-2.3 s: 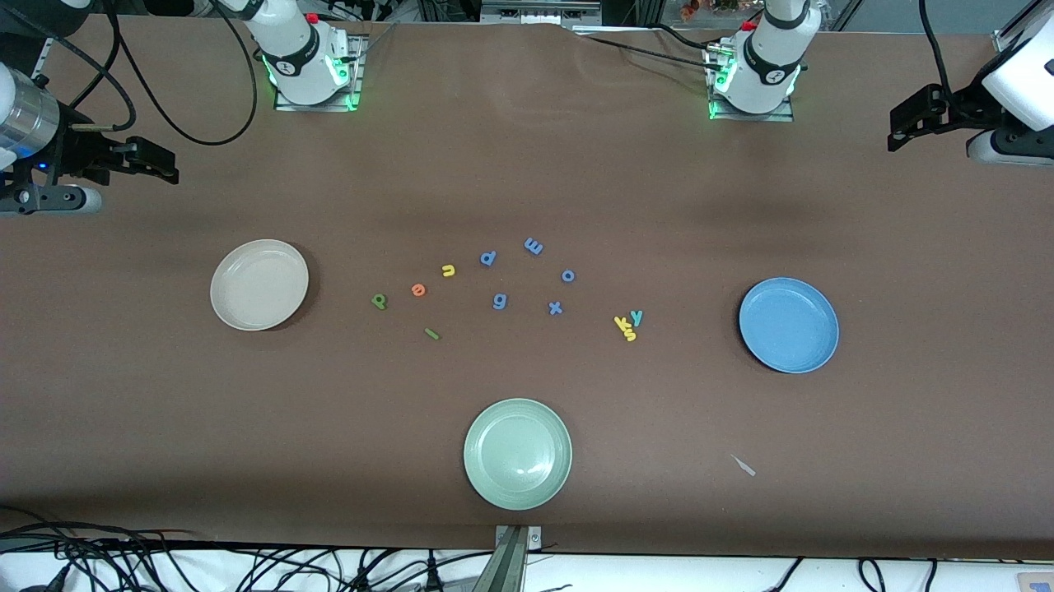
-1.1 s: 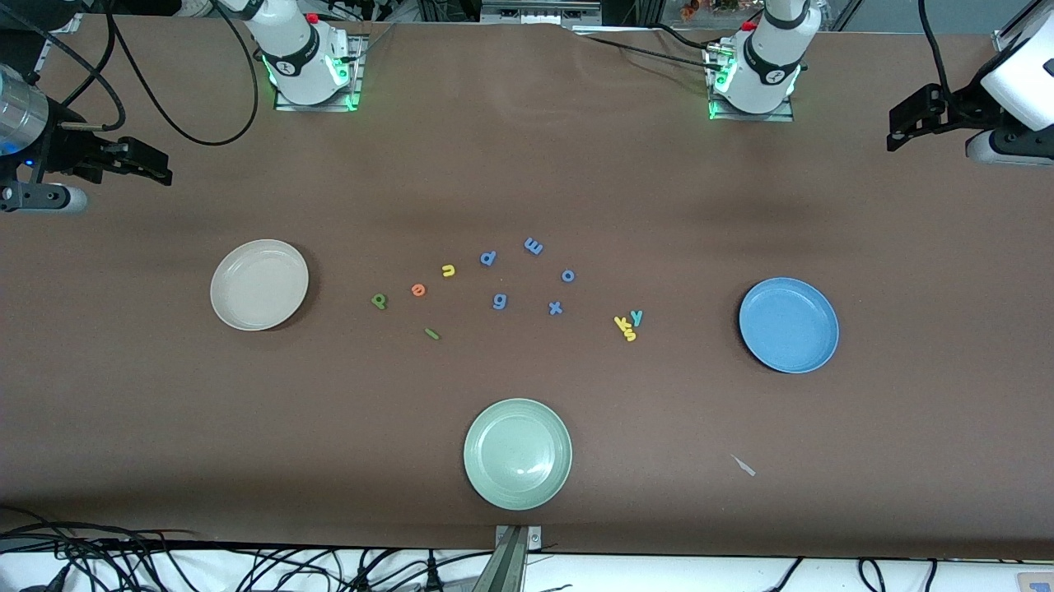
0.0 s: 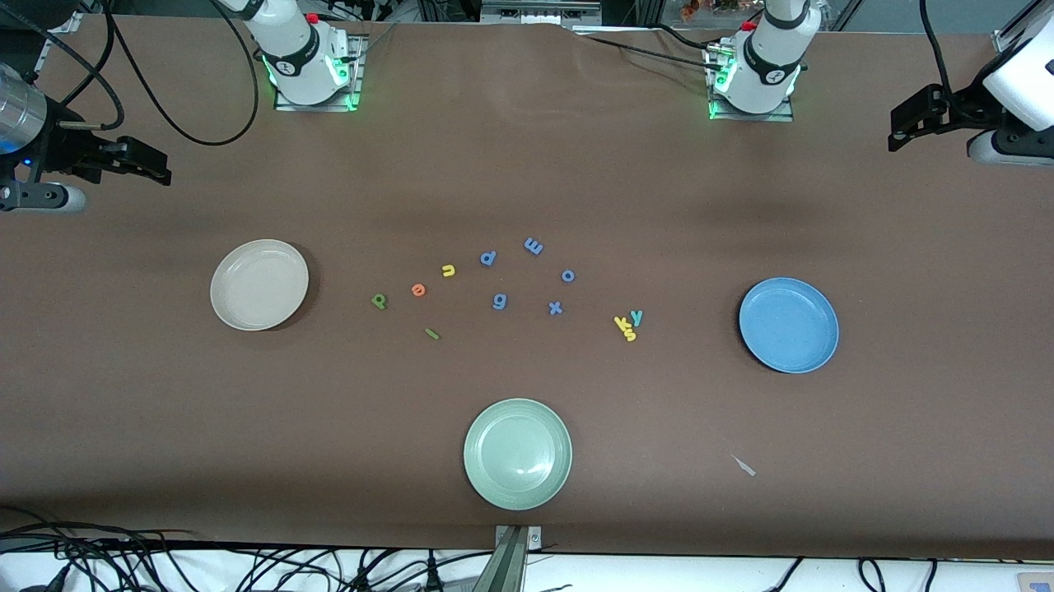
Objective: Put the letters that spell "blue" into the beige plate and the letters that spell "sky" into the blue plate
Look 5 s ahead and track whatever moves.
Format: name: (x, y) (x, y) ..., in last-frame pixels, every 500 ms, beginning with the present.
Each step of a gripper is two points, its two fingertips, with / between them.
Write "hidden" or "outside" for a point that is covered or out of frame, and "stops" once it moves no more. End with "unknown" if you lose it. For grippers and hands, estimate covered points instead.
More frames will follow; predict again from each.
robot's left gripper: (891, 144)/(963, 149) (889, 144)/(961, 149) (887, 143)/(959, 149) (889, 143)/(960, 149) (889, 143)/(960, 149) (889, 144)/(961, 149) (890, 144)/(962, 149) (890, 144)/(962, 149) (890, 144)/(962, 149) (884, 149)/(955, 155) (850, 179)/(915, 187)
robot's right gripper: (104, 178)/(167, 180) (103, 179)/(167, 180) (100, 184)/(164, 186) (96, 190)/(161, 192) (96, 190)/(161, 192) (96, 190)/(160, 192) (96, 190)/(160, 192) (96, 190)/(161, 192) (154, 220)/(215, 212) (277, 297)/(328, 290) (342, 311)/(386, 309)

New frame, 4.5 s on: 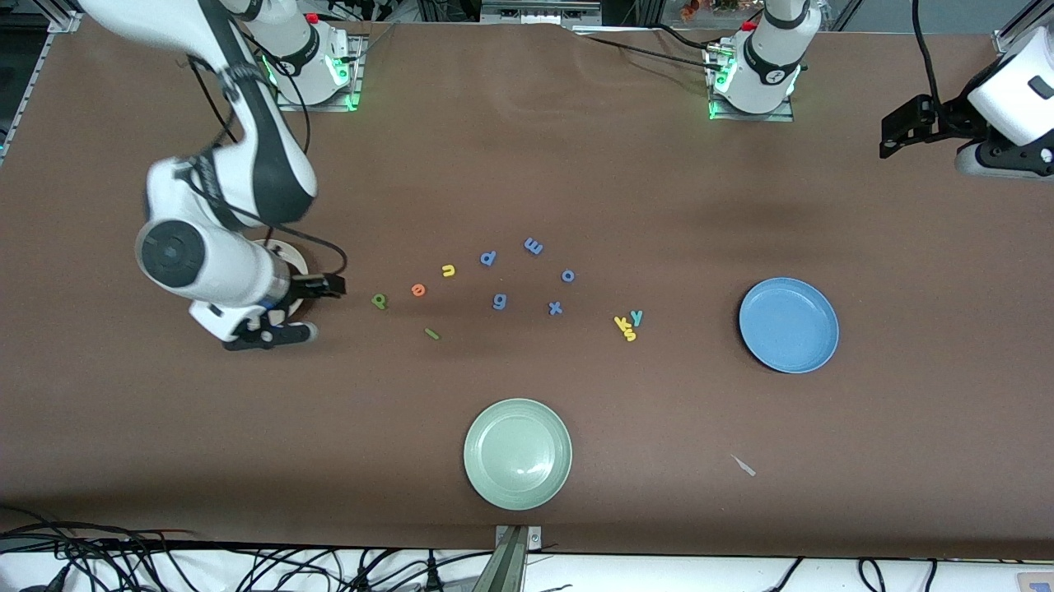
green letter b: (379, 301) (379, 301) (379, 301) (379, 301) (379, 301) hidden hidden hidden (290, 278) stops
robot's left gripper: (883, 150)/(954, 156) (848, 183)/(912, 191) (779, 232)/(835, 244) (685, 256)/(732, 273) (672, 285)/(716, 300) (642, 298)/(683, 312) (617, 303)/(654, 316) (623, 308)/(646, 316) (629, 312)/(641, 316) (688, 314)/(700, 319) (761, 295)/(773, 302)
robot's right gripper: (283, 299)/(333, 293) (343, 310)/(387, 308) (348, 300)/(389, 299) (362, 303)/(396, 301) (373, 305)/(386, 304) (313, 298)/(328, 296) (259, 280)/(277, 278) (316, 286)/(359, 281) (381, 293)/(422, 287) (396, 296)/(435, 290) (409, 296)/(423, 294)

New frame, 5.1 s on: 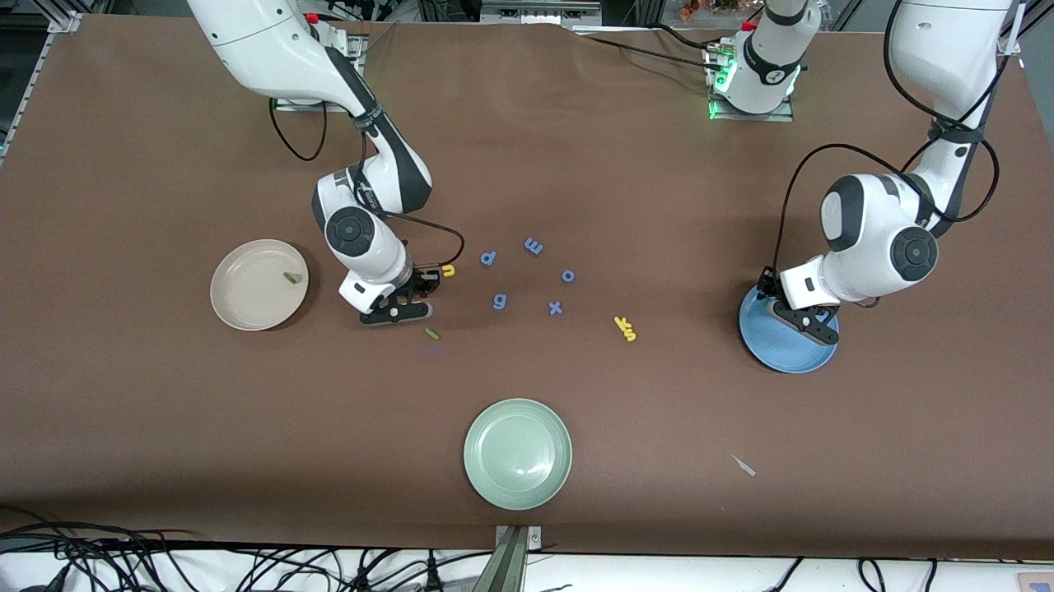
orange letter e: (418, 289) hidden (283, 291) hidden hidden (283, 291) (283, 291) (283, 291) (283, 291) hidden hidden
yellow letter k: (622, 324) (622, 324) hidden hidden hidden hidden hidden (667, 247) hidden hidden hidden
robot's left gripper: (759, 295)/(773, 303) (720, 293)/(752, 312) (608, 303)/(640, 316) (609, 317)/(634, 327) (616, 323)/(628, 327) (616, 312)/(642, 322) (654, 255)/(689, 268) (666, 240)/(695, 251) (660, 237)/(688, 247) (652, 236)/(681, 247) (661, 243)/(676, 250)
robot's right gripper: (409, 296)/(423, 294) (347, 294)/(361, 292) (269, 285)/(284, 284) (272, 287)/(316, 284) (365, 283)/(408, 282) (402, 280)/(444, 279) (427, 270)/(468, 267) (429, 272)/(466, 270) (443, 272)/(455, 271) (374, 280)/(387, 278) (281, 276)/(295, 276)

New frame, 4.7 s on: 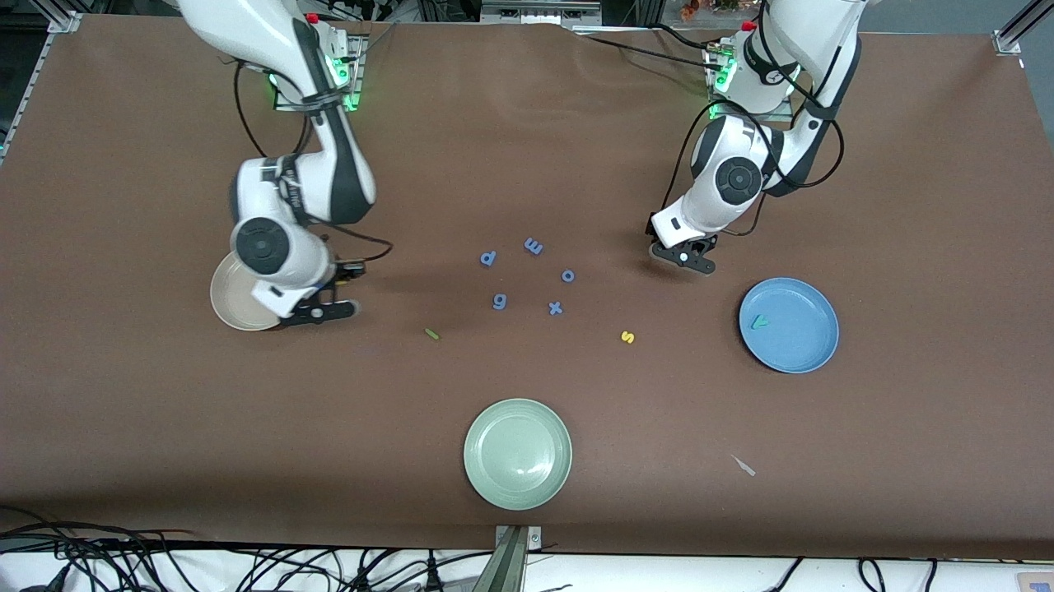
green letter l: (432, 334) (432, 334) (432, 334) (432, 334) (432, 334) hidden hidden (432, 334) hidden hidden (326, 321)
robot's left gripper: (654, 239)/(680, 248) (663, 247)/(678, 253) (726, 276)/(743, 282) (750, 294)/(767, 304) (742, 296)/(773, 314) (651, 307)/(682, 323) (607, 318)/(635, 331) (614, 328)/(642, 339) (614, 331)/(635, 339) (619, 336)/(632, 341) (693, 312)/(706, 317)
robot's right gripper: (333, 279)/(346, 277) (254, 277)/(269, 277) (241, 281)/(284, 281) (322, 294)/(366, 282) (379, 315)/(421, 297) (410, 332)/(448, 312) (417, 340)/(453, 318) (421, 343)/(453, 322) (427, 335)/(441, 325) (424, 330)/(428, 327) (313, 313)/(318, 311)

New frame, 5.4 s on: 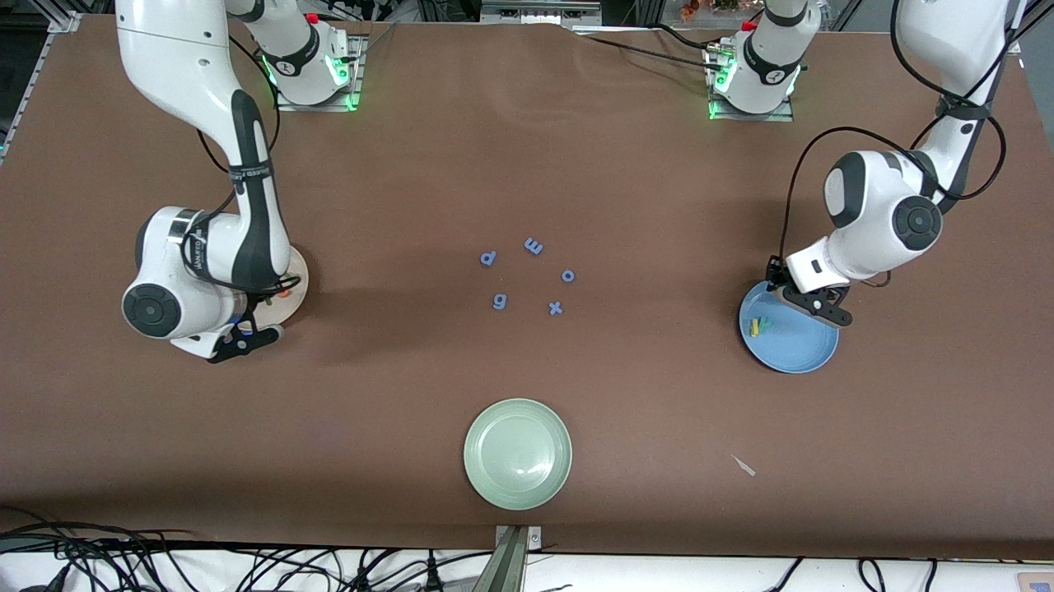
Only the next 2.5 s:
robot's left gripper: (768, 287)/(782, 293) (775, 277)/(814, 295) (804, 233)/(853, 255) (873, 149)/(939, 171) (883, 135)/(952, 144) (873, 150)/(943, 158)
robot's right gripper: (263, 295)/(267, 294) (245, 296)/(275, 286) (240, 290)/(288, 280) (234, 264)/(288, 258) (169, 190)/(228, 184) (104, 155)/(171, 153)

